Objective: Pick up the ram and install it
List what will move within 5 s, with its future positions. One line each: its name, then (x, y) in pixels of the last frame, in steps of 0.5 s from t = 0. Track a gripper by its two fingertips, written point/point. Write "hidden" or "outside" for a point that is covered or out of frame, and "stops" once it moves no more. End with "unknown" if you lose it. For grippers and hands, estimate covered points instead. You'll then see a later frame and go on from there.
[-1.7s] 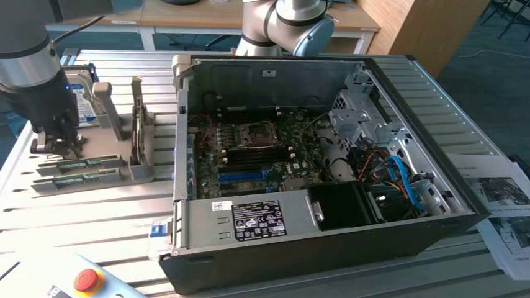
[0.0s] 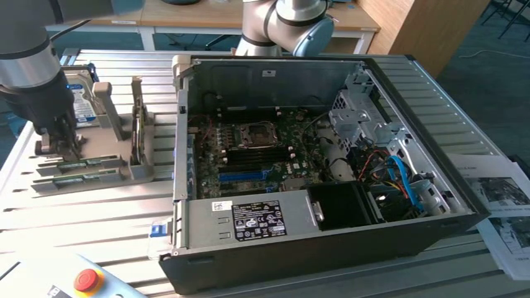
gripper: (74, 154)/(73, 160) (73, 157)/(72, 163) (73, 157)/(72, 164) (74, 159)/(73, 165) (75, 162)/(74, 168) (76, 163)/(75, 169) (77, 164)/(76, 171) (77, 164)/(76, 171) (80, 164)/(79, 171) (84, 164)/(83, 170) (84, 164)/(83, 170)

